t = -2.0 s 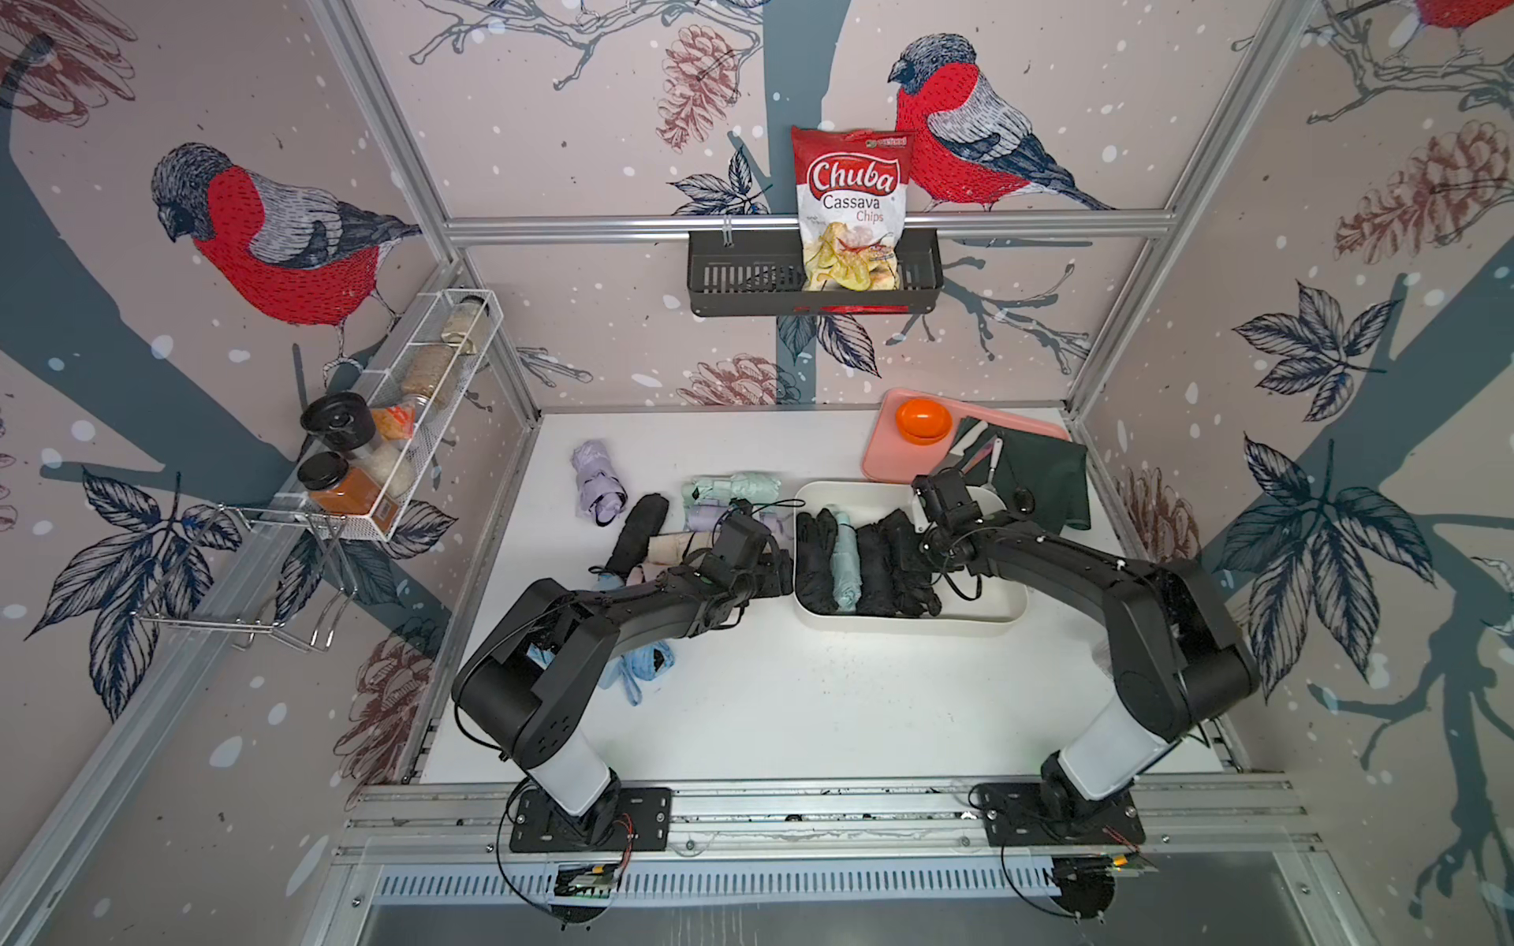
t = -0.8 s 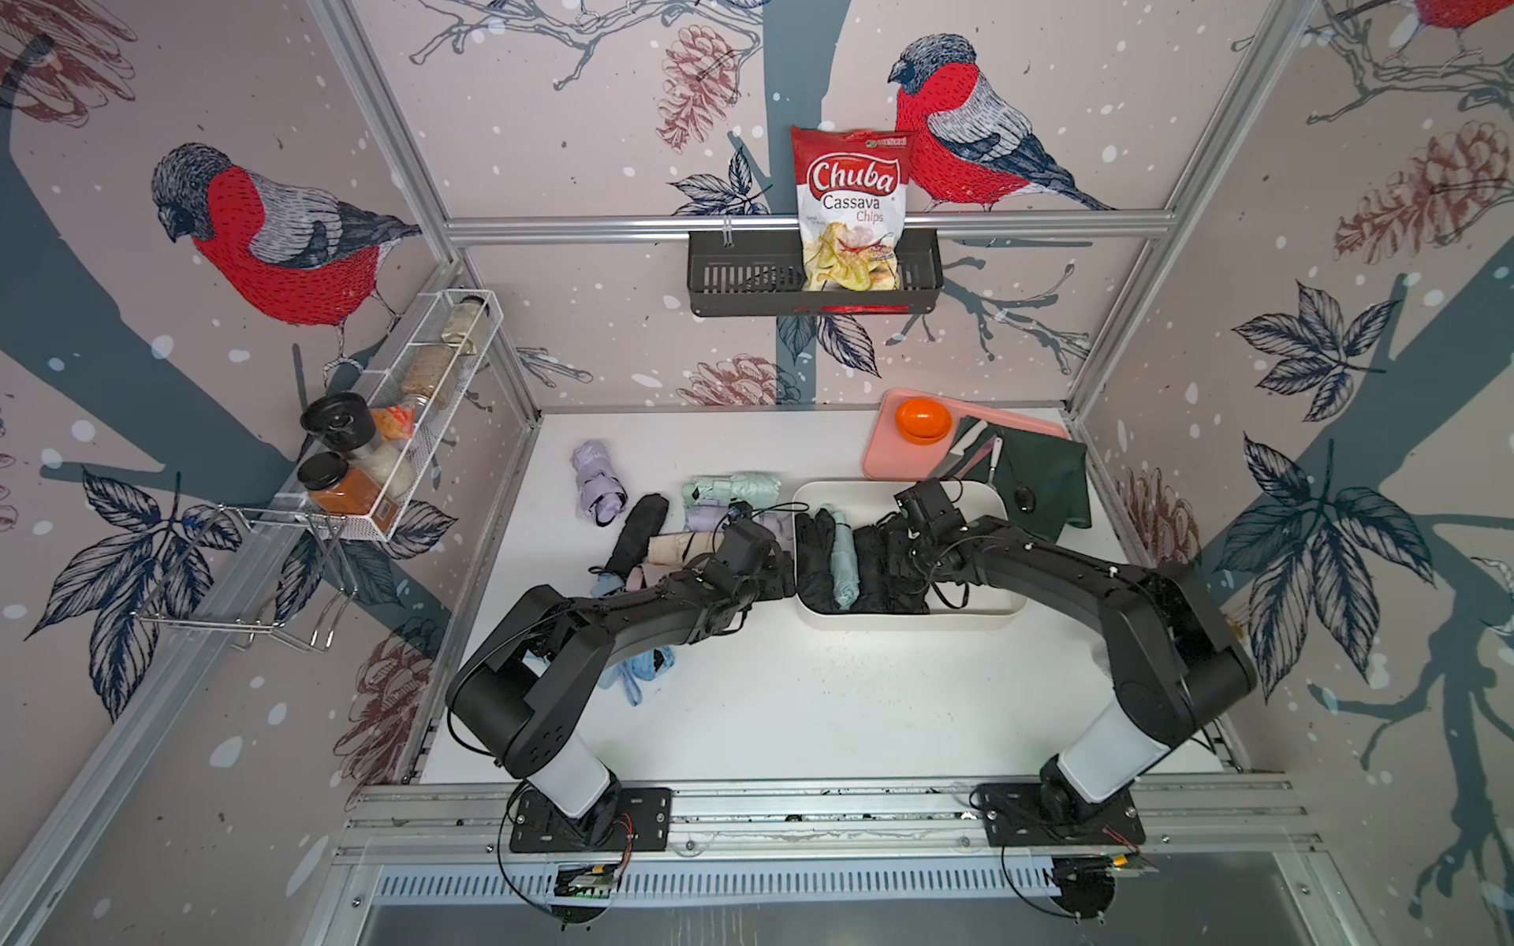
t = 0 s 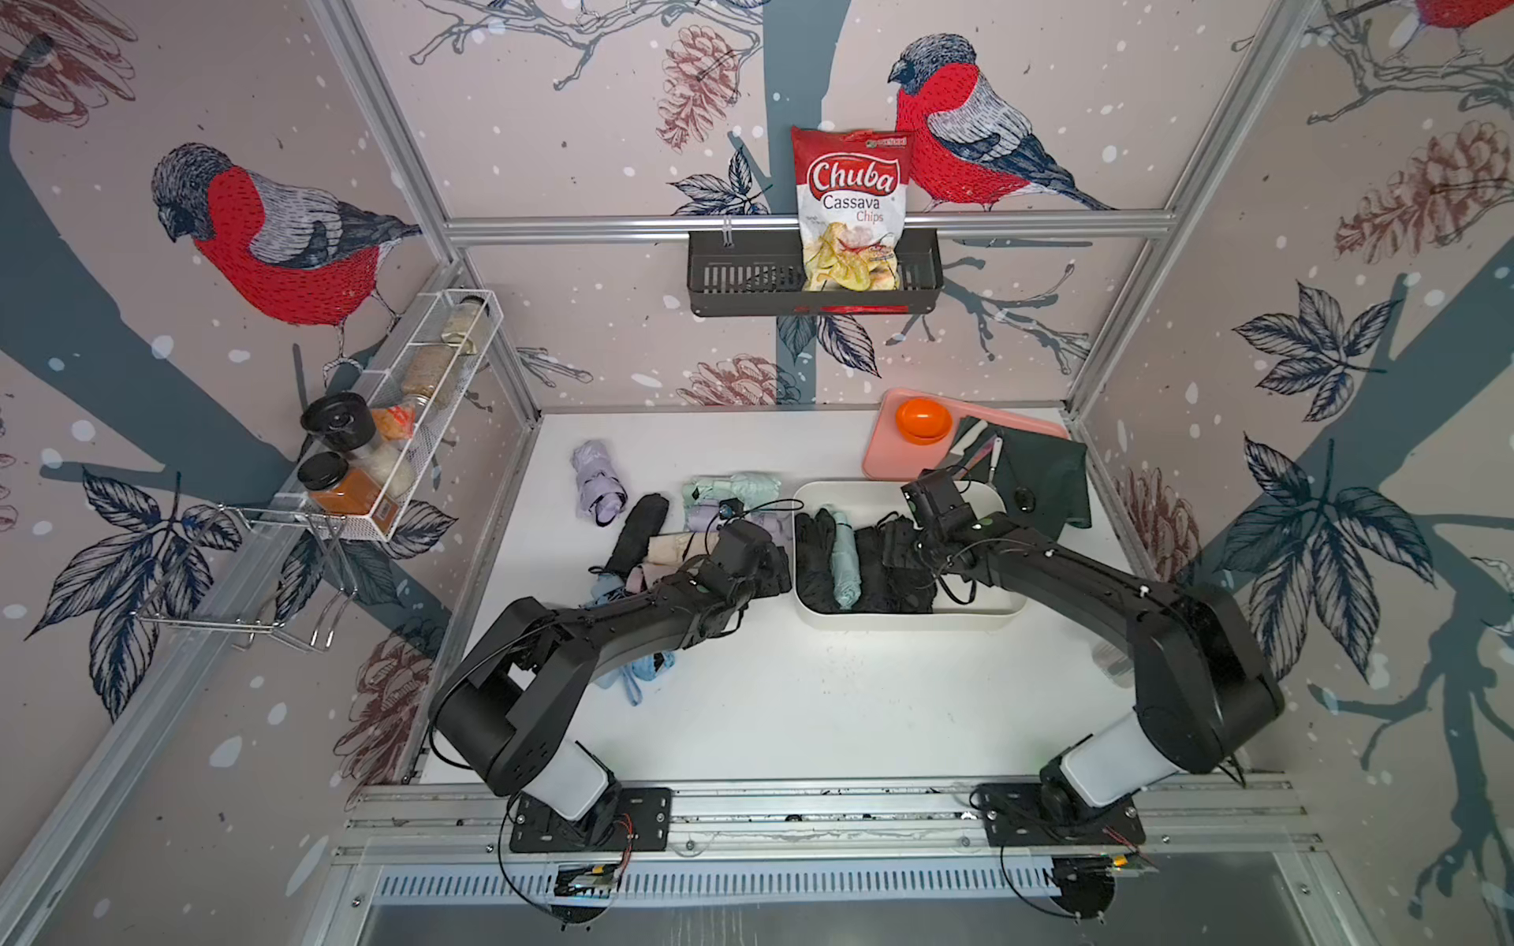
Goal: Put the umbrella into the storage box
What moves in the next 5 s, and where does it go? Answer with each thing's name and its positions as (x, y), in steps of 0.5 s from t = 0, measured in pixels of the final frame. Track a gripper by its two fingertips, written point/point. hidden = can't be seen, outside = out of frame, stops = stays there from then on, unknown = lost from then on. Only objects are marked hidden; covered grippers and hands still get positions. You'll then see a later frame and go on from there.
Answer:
light blue umbrella with black strap: (625, 639) (625, 639) (625, 639) (619, 624) (605, 589) (638, 549) (743, 501) (792, 492) (804, 496) (840, 502) (929, 522)
robot's left gripper: (742, 565)/(786, 559) (668, 573)/(716, 551) (609, 633)/(653, 599) (620, 657)/(659, 628) (638, 635)/(647, 627) (644, 576)/(656, 567) (749, 523)/(759, 521) (793, 516)/(800, 517) (803, 520)/(809, 521) (793, 513)/(818, 516) (753, 512)/(793, 511)
robot's right gripper: (886, 545)/(927, 549) (849, 530)/(897, 527) (839, 523)/(887, 519) (844, 524)/(889, 521) (845, 525)/(888, 523) (853, 518)/(894, 519) (854, 512)/(887, 513) (833, 493)/(853, 486) (803, 489)/(815, 485) (815, 485)/(821, 484) (934, 490)/(947, 493)

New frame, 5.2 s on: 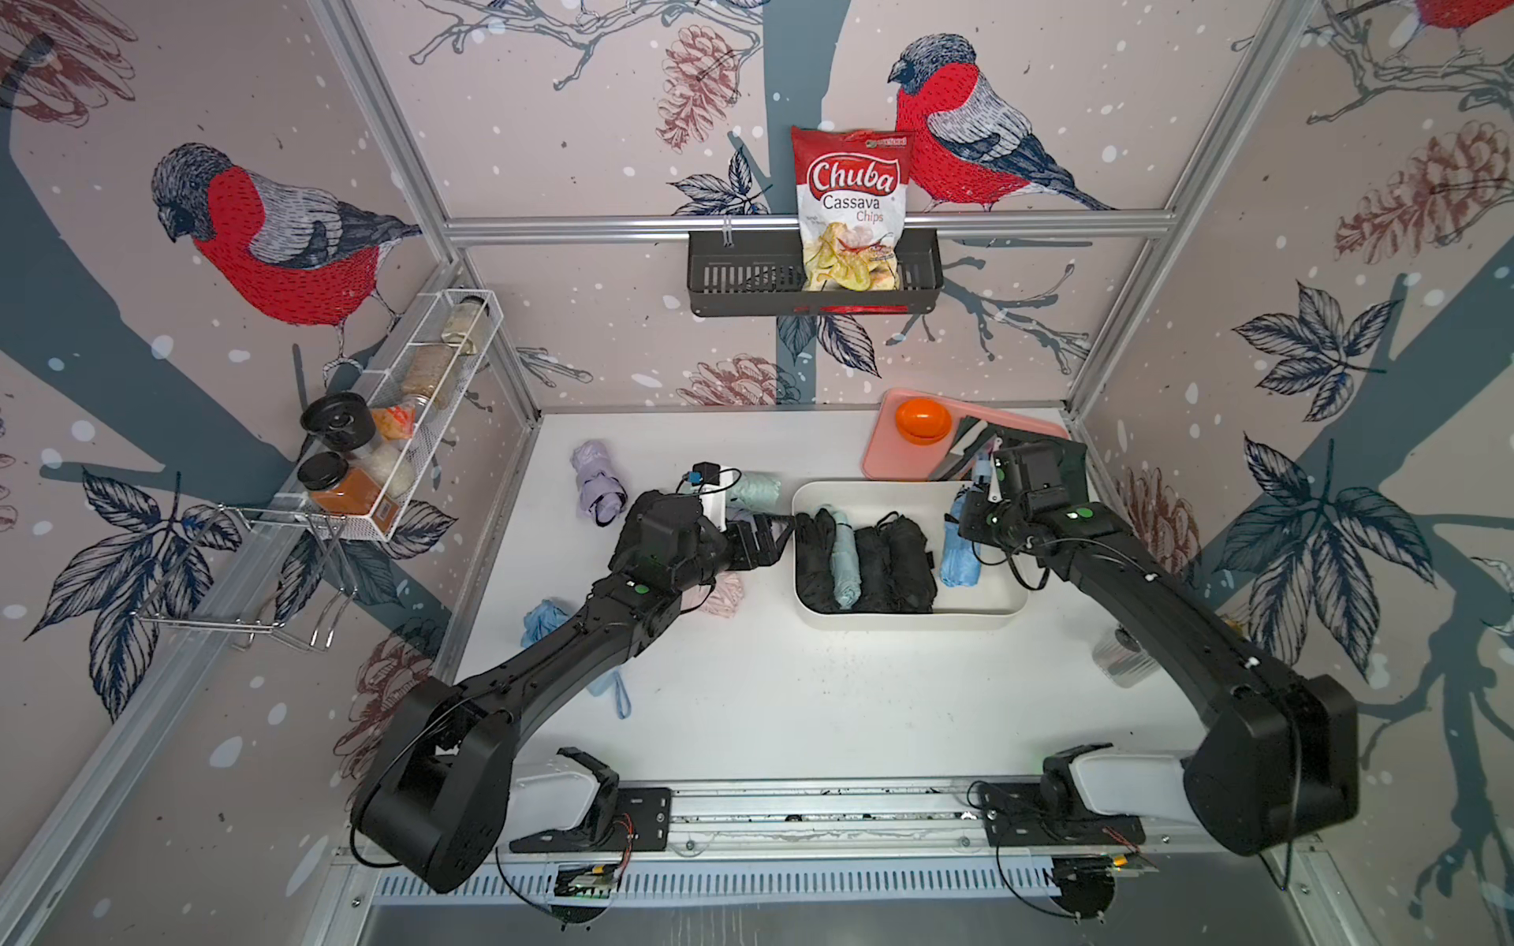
light blue umbrella with black strap: (965, 530) (960, 553) (949, 561) stops
light blue folded umbrella: (572, 646) (572, 646) (572, 646) (572, 646) (572, 646) (572, 646) (572, 646) (572, 646) (574, 642) (581, 623) (599, 593)
robot's left gripper: (751, 525)/(794, 521) (745, 536)/(790, 530) (739, 534)/(786, 527) (727, 535)/(775, 526) (691, 542)/(742, 525) (621, 582)/(670, 552) (569, 625)/(613, 581) (555, 652)/(590, 602) (562, 653)/(575, 630) (577, 628)/(581, 620) (582, 594)/(588, 587)
robot's right gripper: (964, 515)/(978, 518) (956, 539)/(971, 541) (940, 550)/(954, 550) (930, 552)/(951, 551) (926, 547)/(958, 548) (926, 544)/(966, 545) (922, 524)/(981, 529) (915, 514)/(975, 520) (911, 509)/(970, 514) stops

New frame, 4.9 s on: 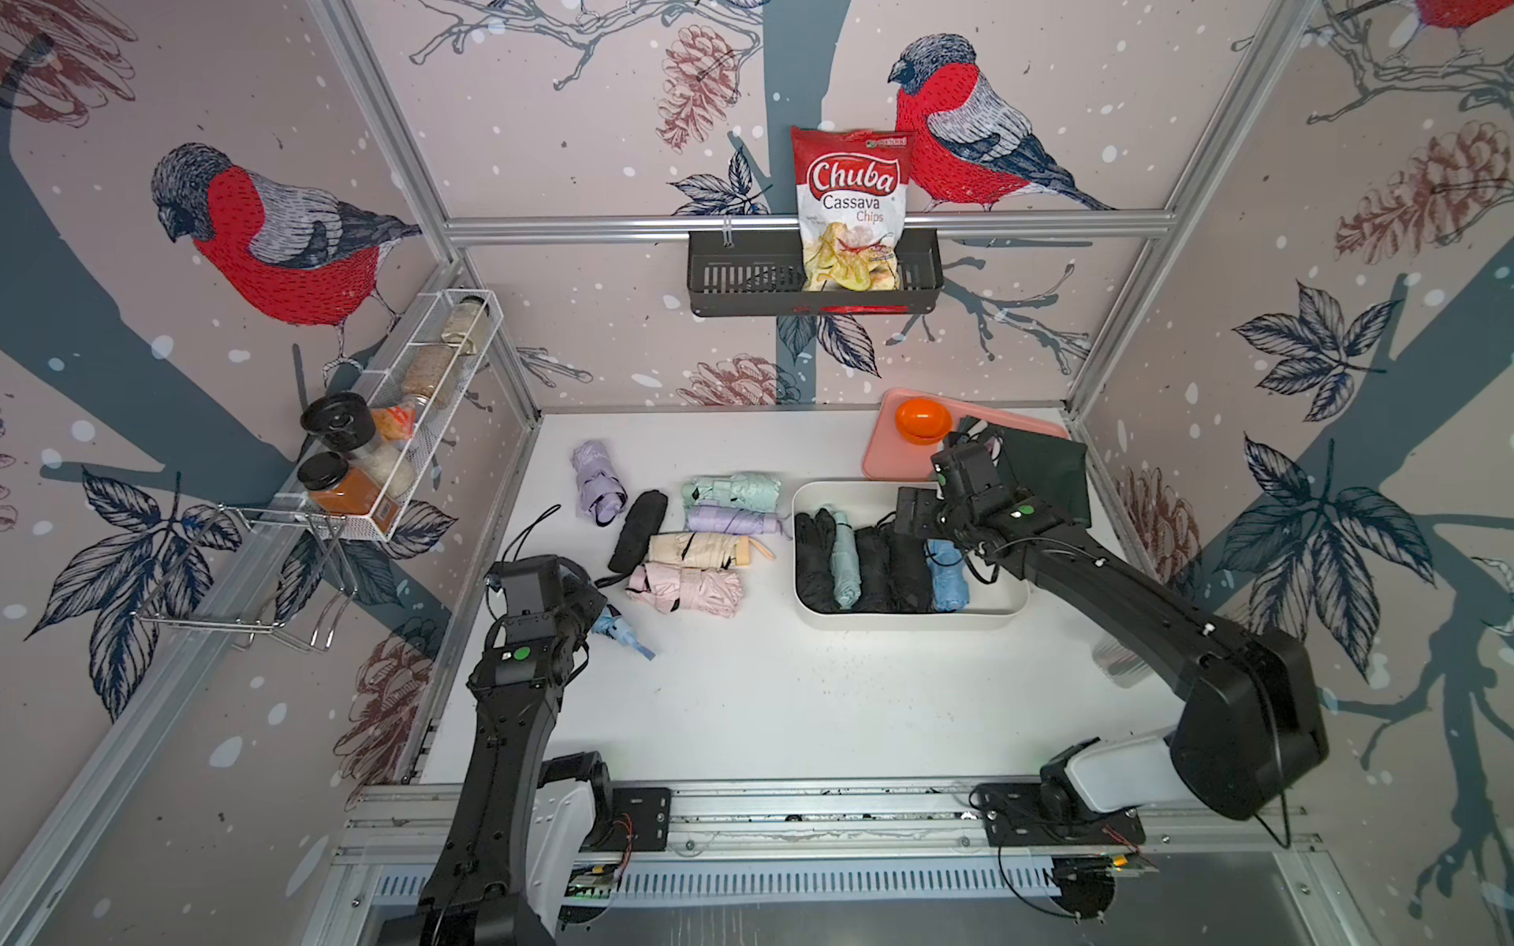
light blue folded umbrella: (587, 605) (646, 542) (742, 513) (802, 496) (823, 489) (865, 494) (925, 506) (986, 518) (987, 551) (976, 556) (971, 558)
robot's left gripper: (579, 601)/(585, 593) (642, 546)/(649, 541) (765, 505)/(770, 505) (804, 492)/(807, 493) (822, 491)/(825, 491) (809, 487)/(830, 488) (756, 491)/(798, 488) (742, 514)/(789, 508) stops
robot's right gripper: (899, 505)/(958, 510) (892, 498)/(948, 505) (867, 492)/(900, 498) (835, 487)/(850, 484) (823, 480)/(828, 476) (845, 464)/(854, 463) (959, 476)/(977, 480) (999, 498)/(1020, 502) (977, 519)/(996, 521) (965, 540)/(984, 538) (943, 539)/(981, 535)

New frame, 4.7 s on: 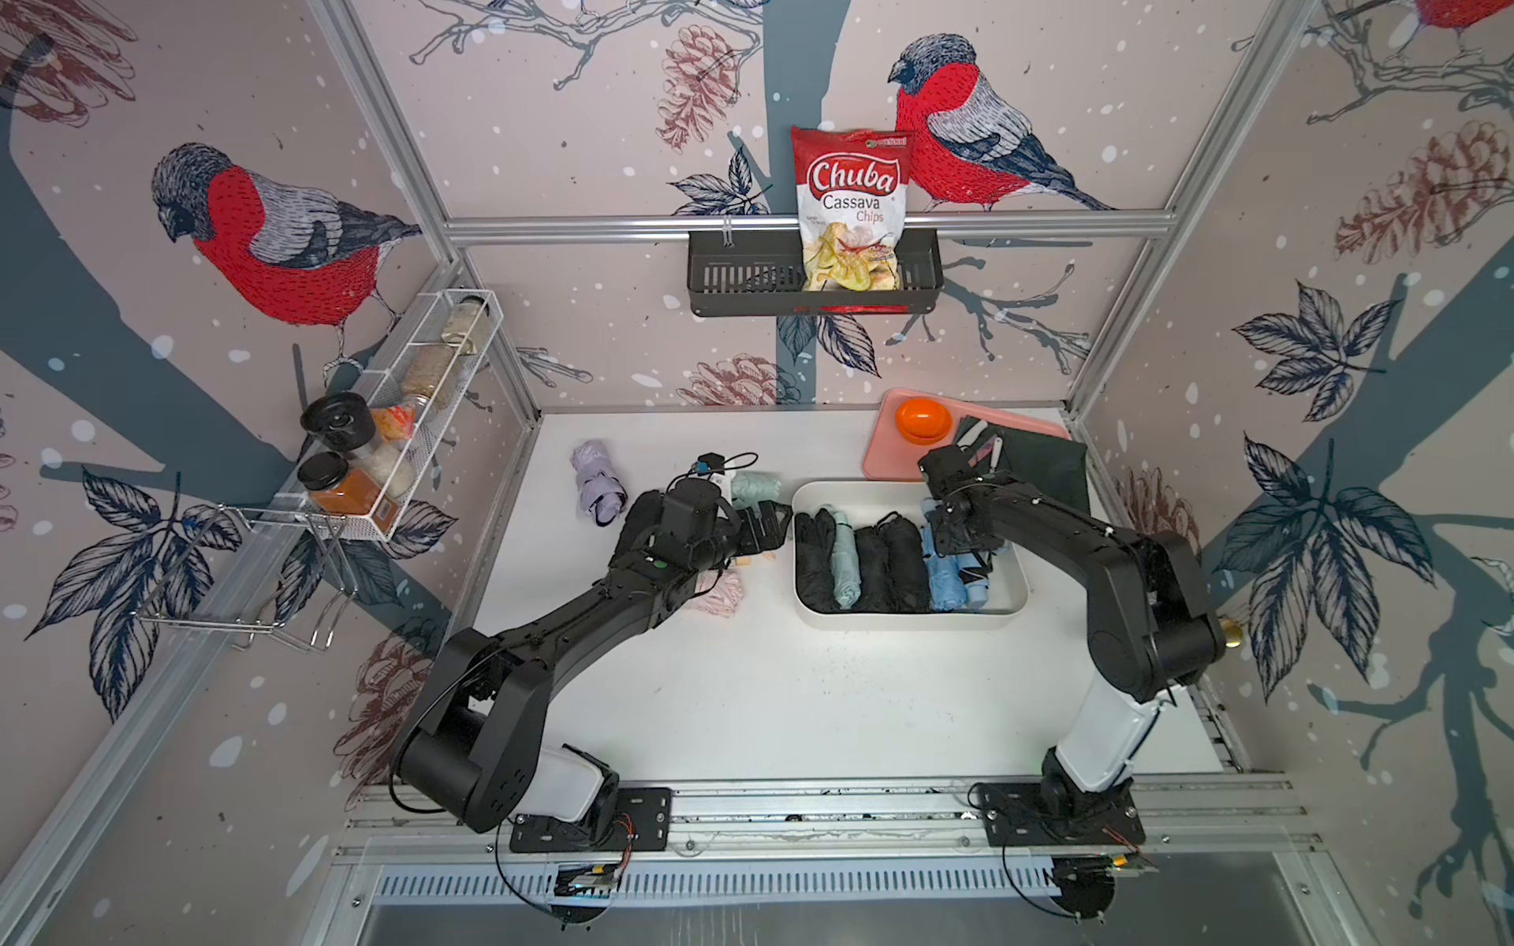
robot's left gripper: (745, 518)/(791, 511) (748, 519)/(794, 511) (749, 520)/(794, 511) (752, 530)/(798, 521) (762, 542)/(804, 533) (753, 534)/(798, 525) (693, 545)/(740, 526) (603, 588)/(644, 550) stops
robot's right gripper: (953, 541)/(977, 538) (946, 537)/(980, 536) (986, 529)/(996, 531) (990, 556)/(992, 557) (983, 555)/(986, 556) (982, 531)/(995, 535) (920, 511)/(946, 515) (794, 510)/(823, 502) (720, 518)/(743, 501) (725, 526)/(745, 506) (721, 542)/(742, 512)

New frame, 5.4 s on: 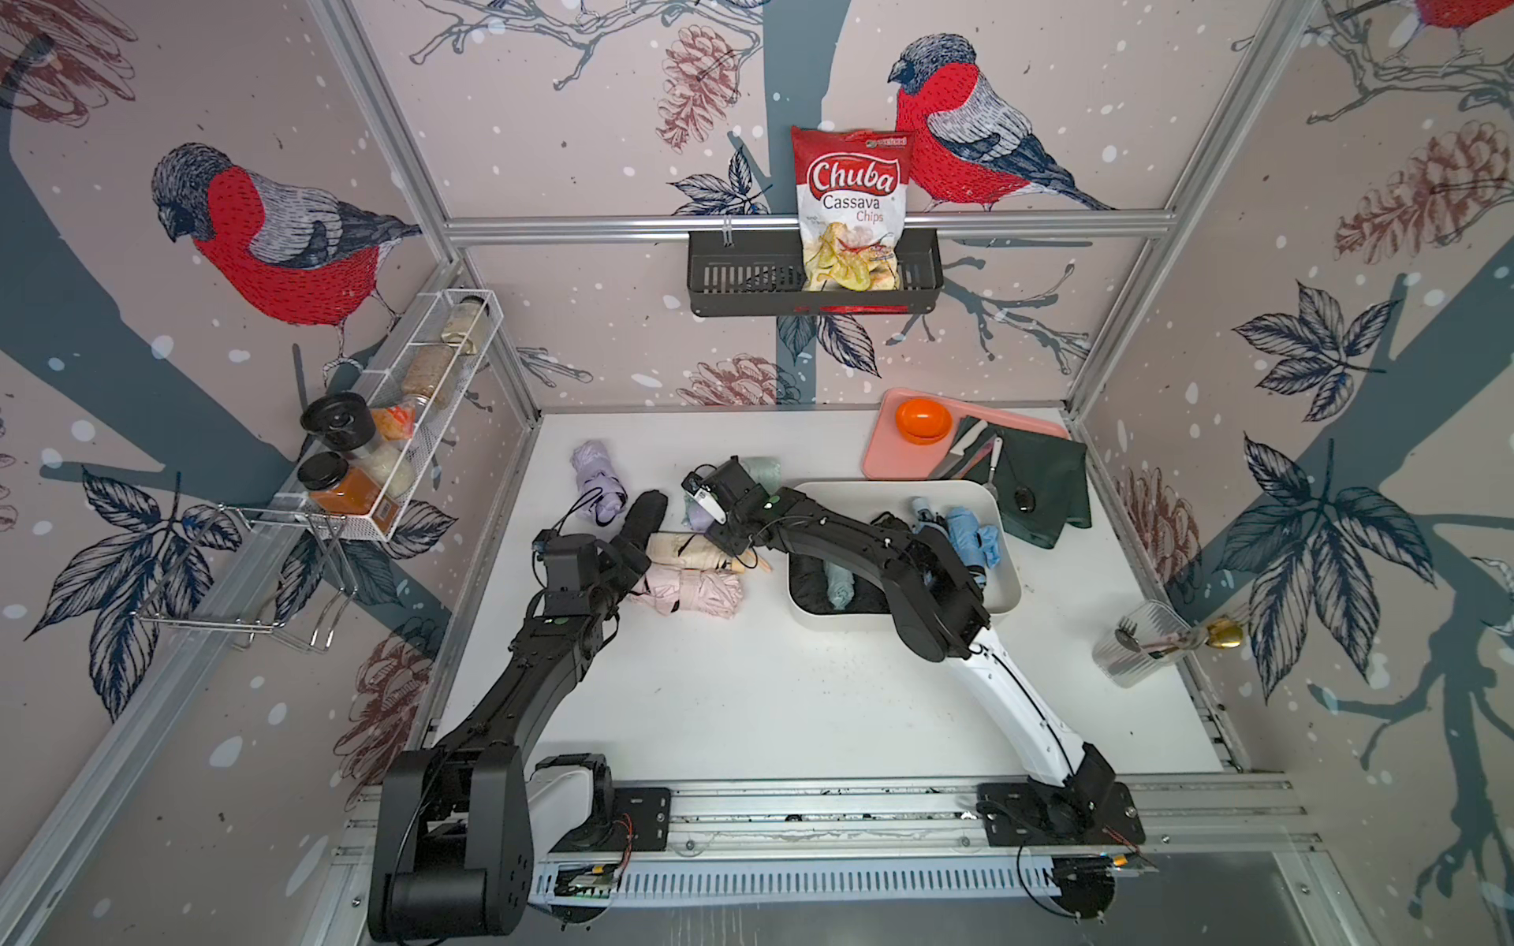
lavender folded umbrella: (731, 518) (728, 512) (727, 498) (800, 479) (927, 489) (985, 532) (990, 551) stops
robot's left gripper: (605, 583)/(637, 545) (605, 581)/(637, 543) (608, 575)/(639, 538) (622, 557)/(656, 524) (687, 544)/(730, 523) (736, 550)/(780, 537) stops
robot's right gripper: (717, 536)/(739, 505) (723, 524)/(725, 519) (721, 508)/(723, 506) (779, 465)/(782, 463) (931, 487)/(934, 487) (999, 523)/(1002, 525) (993, 539)/(996, 541) (984, 527)/(1016, 537) (976, 519)/(1011, 524) (969, 530)/(1003, 532) (982, 532)/(997, 534)

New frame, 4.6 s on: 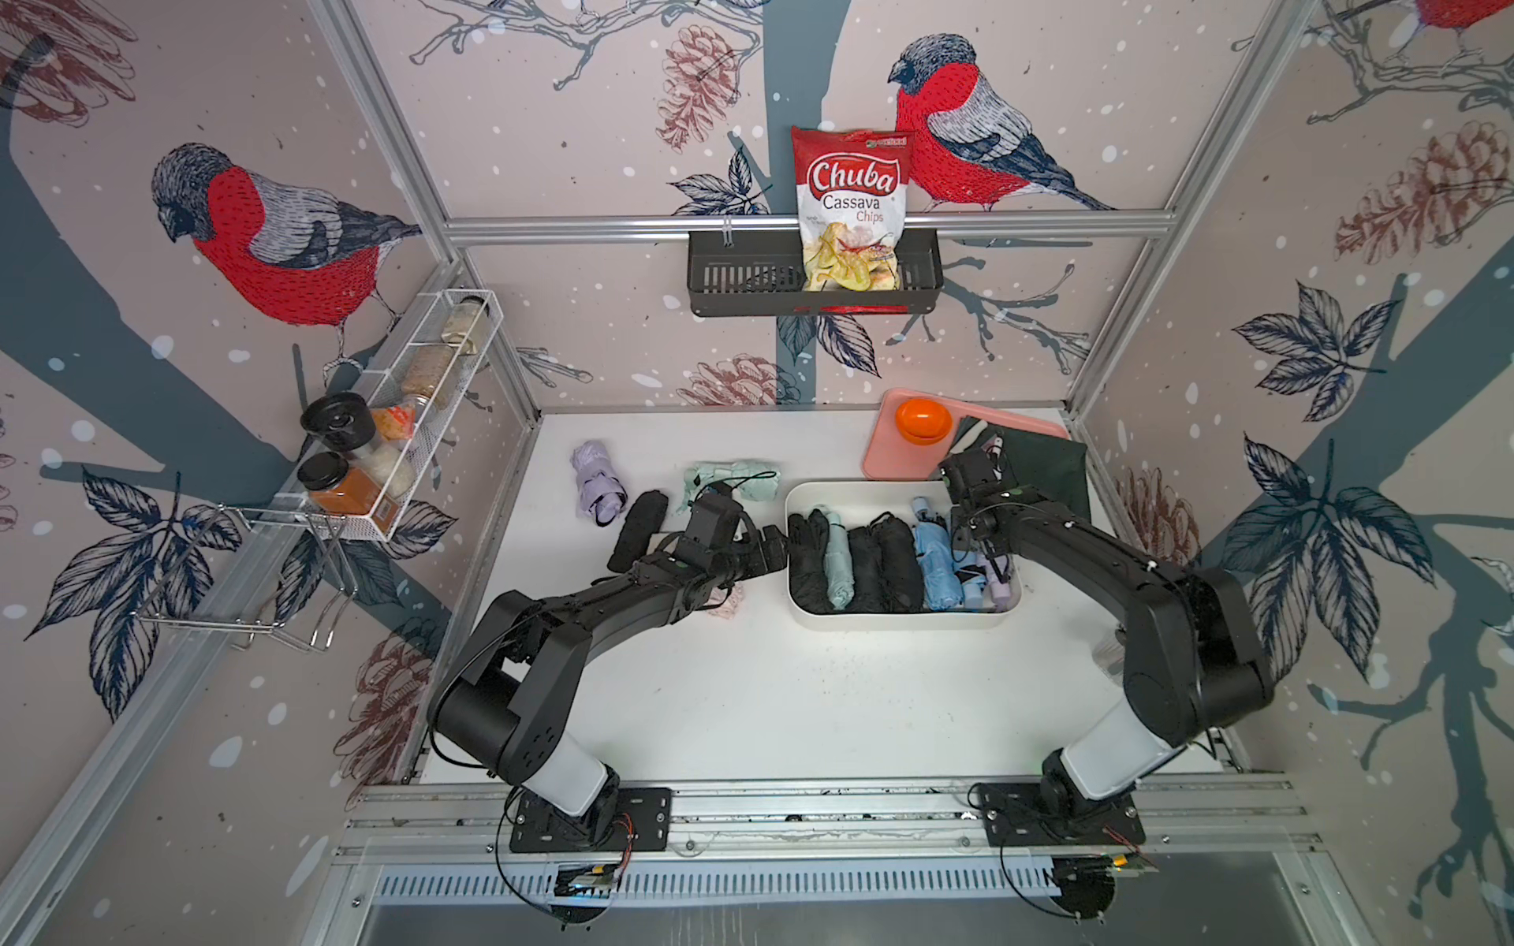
robot's left gripper: (745, 556)/(789, 543) (745, 556)/(789, 544) (745, 556)/(789, 544) (745, 555)/(788, 543) (738, 548)/(783, 534) (667, 555)/(714, 529) (638, 610)/(683, 571) (653, 608)/(693, 573) (661, 591)/(686, 569) (653, 592)/(659, 587) (705, 531)/(713, 529)
robot's right gripper: (974, 532)/(1004, 533) (982, 533)/(996, 535) (980, 535)/(991, 537) (979, 543)/(992, 544) (965, 540)/(998, 542) (945, 504)/(997, 511) (897, 499)/(948, 500) (878, 505)/(928, 504) (868, 507)/(915, 504) (873, 498)/(919, 497) (894, 491)/(949, 496)

